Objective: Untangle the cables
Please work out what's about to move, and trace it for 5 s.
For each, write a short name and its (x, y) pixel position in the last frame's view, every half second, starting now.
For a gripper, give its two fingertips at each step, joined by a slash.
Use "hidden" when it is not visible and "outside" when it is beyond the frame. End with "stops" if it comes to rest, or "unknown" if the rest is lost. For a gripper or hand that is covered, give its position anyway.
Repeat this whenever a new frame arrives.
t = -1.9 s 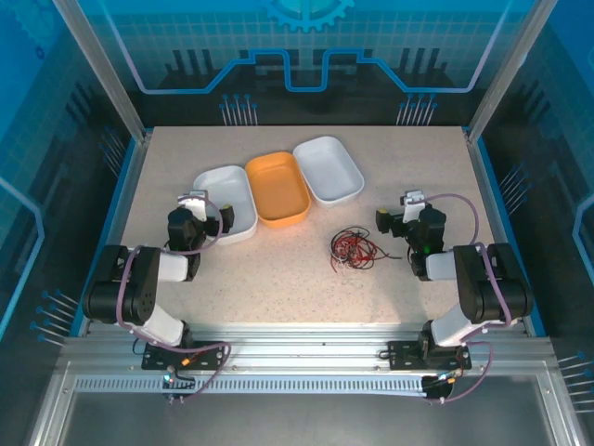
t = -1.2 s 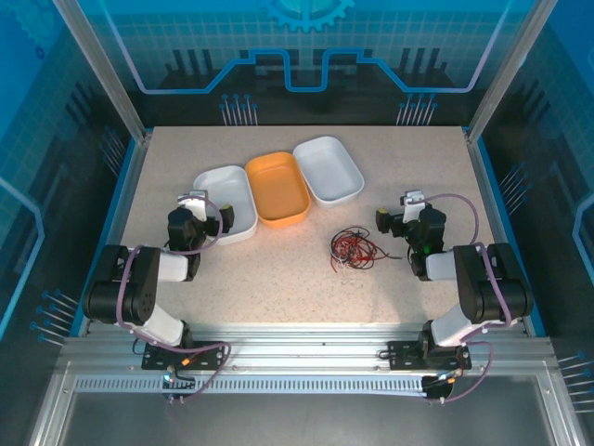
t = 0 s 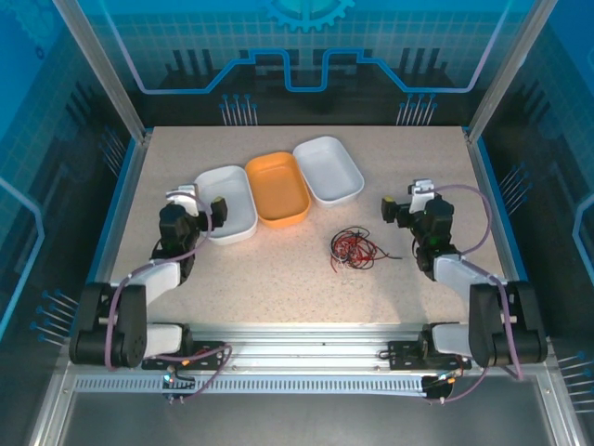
black cable: (356, 243) (356, 243) (356, 243) (356, 243) (356, 243) (353, 242) (350, 241) (342, 240) (331, 240) (321, 240) (322, 237)
black cable: (353, 251) (353, 251) (353, 251) (353, 251) (352, 251) (350, 250) (348, 250) (339, 250) (330, 249) (320, 249) (319, 248)
black cable: (356, 254) (356, 254) (356, 254) (356, 254) (356, 254) (353, 253) (350, 253) (342, 252) (333, 252) (323, 252) (322, 250)
bundle of red cables: (354, 250) (354, 250) (354, 250) (353, 250) (352, 250) (349, 250) (347, 251) (340, 251) (331, 251) (323, 251) (323, 249)
bundle of white cables: (345, 257) (345, 257) (345, 257) (345, 257) (344, 257) (340, 258) (335, 258) (328, 258) (320, 257) (313, 256) (314, 257)
robot's left gripper: (187, 201)/(218, 200) (184, 207)/(214, 199) (240, 248)/(267, 246) (284, 253)/(311, 255) (314, 246)/(331, 246) (325, 246)/(338, 246) (325, 247)/(326, 247) (290, 253)/(297, 253) (284, 248)/(302, 247) (275, 253)/(304, 251) (272, 256)/(302, 254)
robot's right gripper: (389, 198)/(422, 195) (383, 208)/(417, 209) (384, 240)/(403, 242) (377, 256)/(389, 256) (371, 255)/(379, 255) (371, 250)/(373, 250) (378, 245)/(378, 245) (394, 235)/(394, 235) (352, 245)/(359, 244) (331, 240)/(339, 237) (329, 239)/(332, 237)

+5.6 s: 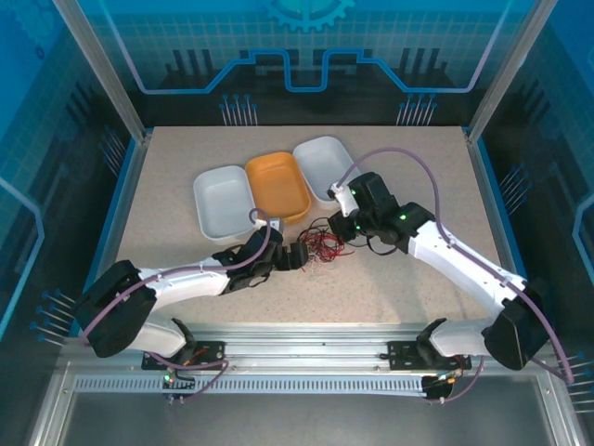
black cable: (323, 233) (327, 222) (340, 207) (349, 205) (351, 193) (357, 174) (358, 172) (333, 161) (326, 159) (326, 162) (327, 172)
black cable: (318, 246) (319, 241) (322, 240) (341, 255) (337, 258) (343, 256) stops
black cable: (321, 248) (321, 242) (323, 242) (344, 258) (339, 260) (346, 259) stops
bundle of red cables: (323, 247) (326, 241) (327, 245) (347, 254) (343, 256) (349, 253) stops
bundle of white cables: (316, 257) (324, 255) (323, 256) (363, 263) (359, 255) stops
robot's left gripper: (277, 252)/(303, 251) (278, 250)/(305, 249) (273, 245)/(300, 245) (273, 247)/(301, 246) (278, 249)/(305, 249) (287, 248)/(313, 248) (293, 242)/(319, 241) (256, 238)/(285, 236) (243, 246)/(272, 242) stops
robot's right gripper: (332, 223)/(332, 223) (341, 207)/(341, 207) (358, 189)/(358, 189) (365, 180)/(365, 180) (370, 164)/(370, 164) (386, 130)/(386, 130) (381, 128)/(381, 128) (345, 113)/(345, 113) (335, 112)/(335, 112) (349, 136)/(349, 136) (350, 164)/(350, 164)

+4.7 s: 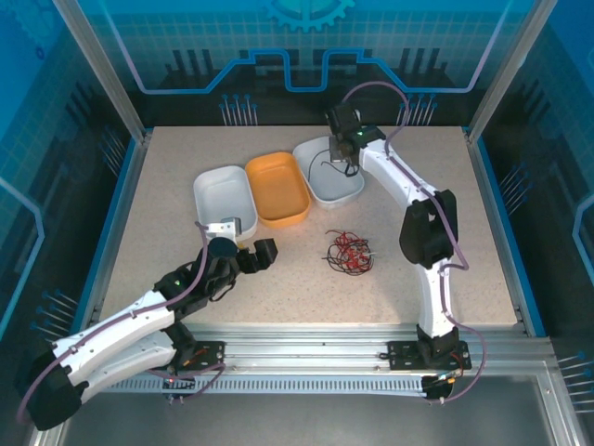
black cable: (325, 164) (329, 178) (329, 174) stops
black cable: (347, 256) (347, 256) (347, 256) (347, 256) (347, 256) (347, 256) (348, 255) (348, 254) (343, 253) (335, 253) (327, 249)
black cable: (350, 258) (350, 258) (350, 258) (350, 258) (350, 258) (350, 258) (351, 258) (351, 257) (346, 256) (339, 256) (334, 256)
robot's left gripper: (242, 246)/(271, 243) (245, 248)/(274, 246) (246, 250)/(275, 248) (254, 251)/(283, 249) (282, 251)/(310, 250) (319, 251)/(333, 252) (329, 250)/(337, 251) (327, 246)/(336, 249) (321, 250)/(321, 250) (319, 242)/(319, 242) (317, 244)/(317, 244)
robot's right gripper: (348, 150)/(348, 150) (349, 169)/(349, 169) (339, 173)/(350, 172) (351, 174)/(371, 174) (367, 217)/(401, 220) (365, 237)/(397, 239) (362, 241)/(395, 245) (359, 244)/(390, 248) (357, 245)/(388, 249) (345, 247)/(376, 248) (335, 244)/(365, 245)

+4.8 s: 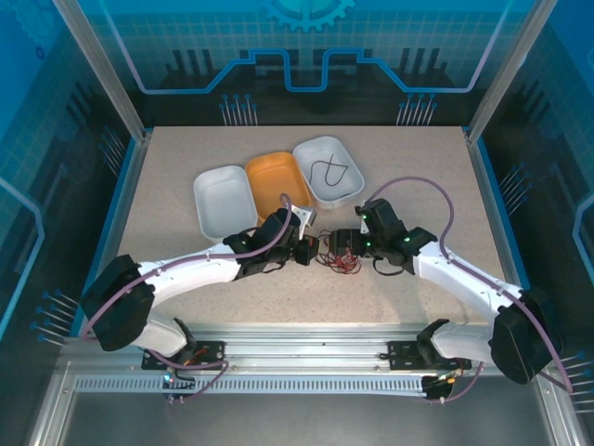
black cable: (331, 253) (320, 244) (312, 238) (318, 236) (324, 242) (325, 242) (327, 237) (330, 214) (329, 176) (338, 159) (334, 161)
black cable: (335, 256) (333, 256) (329, 260) (325, 259) (323, 263) (311, 268) stops
bundle of white cables: (349, 256) (345, 259) (343, 260) (337, 262) stops
robot's left gripper: (317, 245)/(317, 245) (305, 237)/(305, 237) (292, 229)/(292, 229) (298, 225)/(298, 225) (309, 231)/(309, 231) (310, 232)/(310, 232) (305, 229)/(318, 240) (257, 227)/(286, 238) (248, 234)/(278, 238) (242, 238)/(272, 241) (242, 242)/(272, 245)
robot's right gripper: (334, 243)/(365, 243) (342, 252)/(373, 254) (345, 258)/(376, 260) (347, 236)/(378, 232) (327, 241)/(346, 227) (331, 229)/(345, 217) (335, 226)/(335, 226) (350, 201)/(350, 201) (349, 162)/(349, 162) (358, 128)/(358, 128) (348, 142)/(348, 142)

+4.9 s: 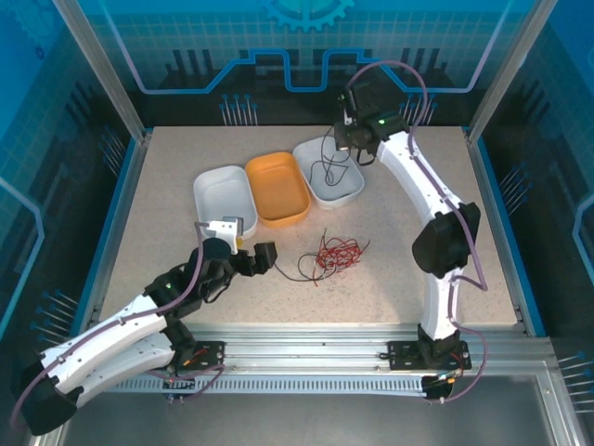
black cable: (334, 158) (333, 174) (336, 174) (335, 176) stops
black cable: (309, 269) (309, 269) (309, 269) (309, 269) (309, 269) (309, 269) (309, 268) (309, 268) (309, 268) (311, 259) (312, 248)
robot's left gripper: (241, 241)/(272, 244) (244, 244)/(274, 246) (245, 245)/(275, 247) (246, 246)/(276, 247) (248, 248)/(278, 250) (250, 247)/(280, 249) (280, 245)/(299, 254) (295, 256)/(305, 264) (303, 261)/(307, 264) (306, 251)/(306, 251) (305, 242)/(305, 242)
robot's right gripper: (348, 136)/(348, 136) (355, 158)/(355, 158) (360, 166)/(360, 166) (358, 174)/(358, 174) (343, 172)/(351, 172) (335, 170)/(360, 168) (350, 205)/(385, 205) (362, 218)/(396, 221) (360, 221)/(393, 224) (350, 230)/(382, 232) (341, 235)/(372, 236)

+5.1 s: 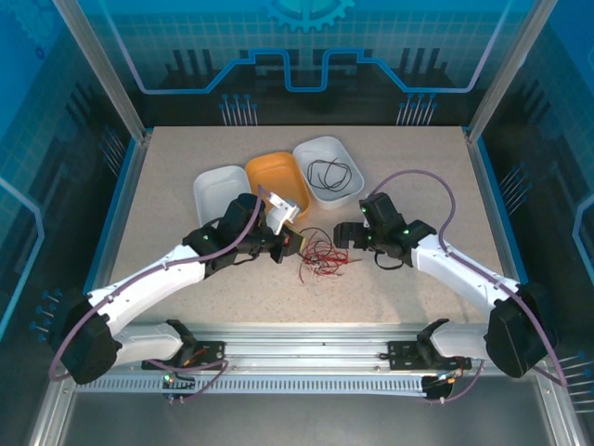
black cable: (312, 246) (311, 243) (311, 242) (311, 242) (313, 236) (319, 221) (318, 195) (318, 169) (322, 160) (333, 166) (331, 174)
bundle of white cables: (320, 265) (318, 265) (318, 265) (318, 265) (319, 264) (320, 260) (319, 256) (318, 253) stops
robot's left gripper: (305, 241)/(305, 241) (303, 238)/(303, 238) (302, 237)/(302, 237) (303, 238)/(303, 238) (303, 234)/(308, 237) (278, 223)/(304, 234) (259, 230)/(288, 236) (260, 235)/(288, 239) (255, 239)/(283, 242) (252, 246)/(280, 249) (252, 247)/(280, 249)
robot's right gripper: (340, 236)/(372, 237) (343, 235)/(374, 234) (345, 236)/(365, 225) (317, 242)/(328, 234) (317, 228)/(317, 228) (327, 212)/(327, 212) (334, 192)/(334, 192) (331, 151)/(331, 150) (328, 133)/(328, 133) (334, 144)/(334, 144) (336, 166)/(336, 166)

